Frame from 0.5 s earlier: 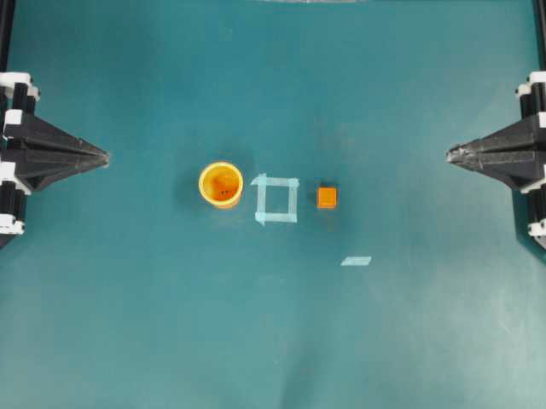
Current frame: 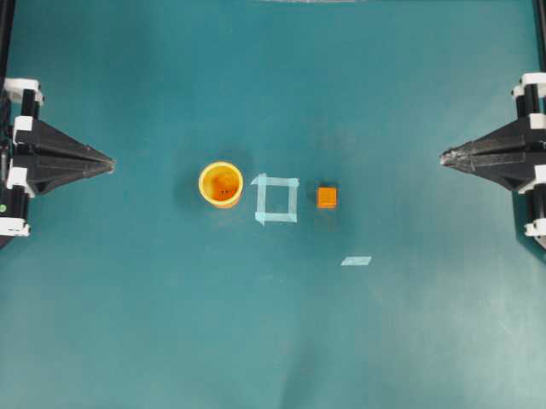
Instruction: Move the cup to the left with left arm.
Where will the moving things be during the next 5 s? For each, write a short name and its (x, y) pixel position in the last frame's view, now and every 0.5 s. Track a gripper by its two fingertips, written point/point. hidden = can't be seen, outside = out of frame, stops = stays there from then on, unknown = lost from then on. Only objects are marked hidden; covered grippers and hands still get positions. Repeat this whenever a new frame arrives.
orange plastic cup: (221, 185) (221, 185) (221, 185) (221, 185) (221, 185) (226, 182) (233, 181) (236, 181) (221, 186) (187, 192) (139, 193)
robot's left gripper: (111, 156)/(110, 166) (127, 147)/(124, 186) (147, 144)/(146, 196) (174, 152)/(172, 204) (200, 160)/(198, 213) (218, 153)/(218, 206) (242, 154)/(242, 207) (249, 159)/(250, 206) (237, 168)/(236, 215) (206, 171)/(203, 219) (157, 170)/(153, 220)

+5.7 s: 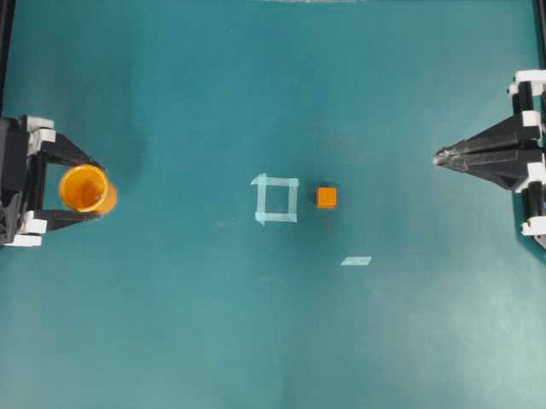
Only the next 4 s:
orange plastic cup: (88, 190) (85, 192) (84, 198) stops
robot's left gripper: (108, 167)/(103, 218) (105, 168)/(101, 219) (104, 177)/(97, 227) stops

